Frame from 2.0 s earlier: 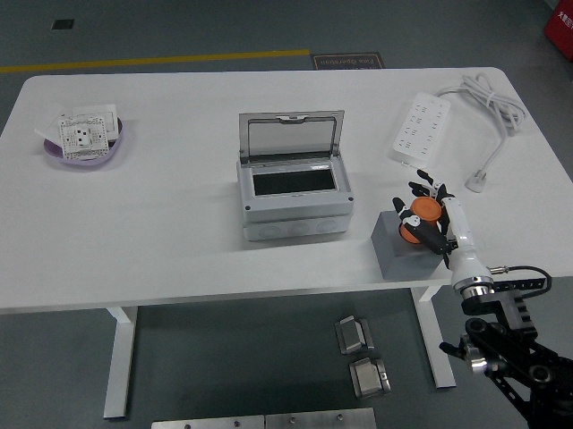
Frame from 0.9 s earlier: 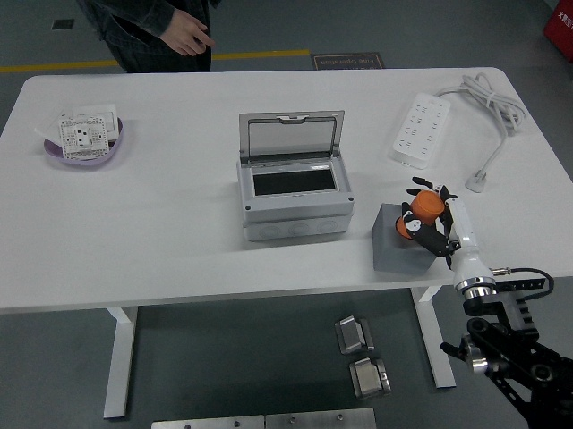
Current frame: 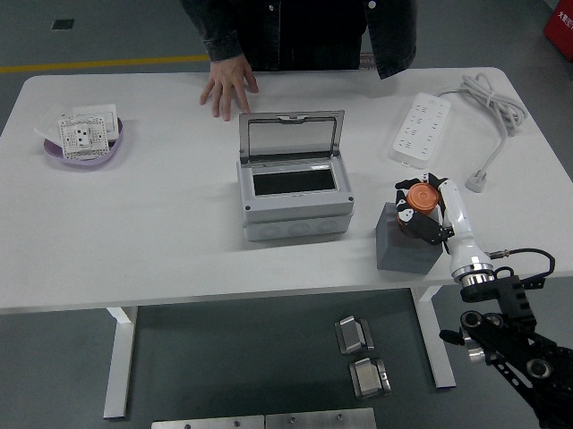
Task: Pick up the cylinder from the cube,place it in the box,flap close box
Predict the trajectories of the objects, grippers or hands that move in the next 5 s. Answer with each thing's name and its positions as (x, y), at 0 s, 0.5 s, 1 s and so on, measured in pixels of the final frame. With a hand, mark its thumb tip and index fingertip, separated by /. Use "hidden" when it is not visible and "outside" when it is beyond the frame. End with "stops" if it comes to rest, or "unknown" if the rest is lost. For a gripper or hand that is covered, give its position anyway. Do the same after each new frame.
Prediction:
orange cylinder: (418, 207) (407, 176) (373, 148) (330, 152) (315, 158) (302, 155) (299, 163) (296, 183) hidden hidden hidden
white and black robot hand: (400, 193)/(397, 185) (386, 164)/(381, 156) (343, 140)/(336, 132) (301, 147)/(293, 140) (289, 162)/(280, 152) (275, 162)/(264, 149) (270, 169)/(255, 142) (267, 179)/(252, 124) (269, 180)/(260, 117) (264, 135)/(270, 69) (283, 131)/(295, 73)
human hand on the right: outside outside outside (285, 40)/(287, 53) (298, 105)/(297, 121) (298, 105)/(298, 124) (303, 104)/(307, 128) (304, 106)/(306, 130) (305, 109)/(305, 134) (305, 119)/(305, 144) (305, 120)/(304, 145)

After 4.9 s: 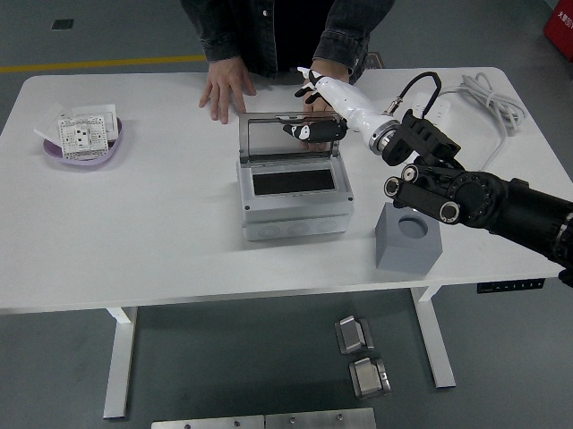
transparent hinged box lid: (291, 135) (291, 139) (292, 148) (292, 158) (292, 167) (292, 172) stops
white and black robot hand: (284, 128)/(297, 69) (280, 146)/(287, 88) (278, 170)/(278, 108) (282, 190)/(280, 130) (318, 169)/(327, 109) (386, 136)/(408, 85) (454, 105)/(487, 65) outside outside outside outside
human hand on the left: (254, 94)/(244, 114) (255, 94)/(244, 116) (254, 94)/(244, 117) (252, 92)/(243, 115) (203, 66)/(191, 86) (107, 59)/(96, 71) (7, 72)/(0, 76) outside outside outside outside
human hand on the right: (305, 121)/(304, 146) (304, 116)/(304, 142) (304, 109)/(304, 133) (304, 111)/(303, 133) (283, 107)/(287, 124) (270, 105)/(278, 119) outside outside outside outside outside

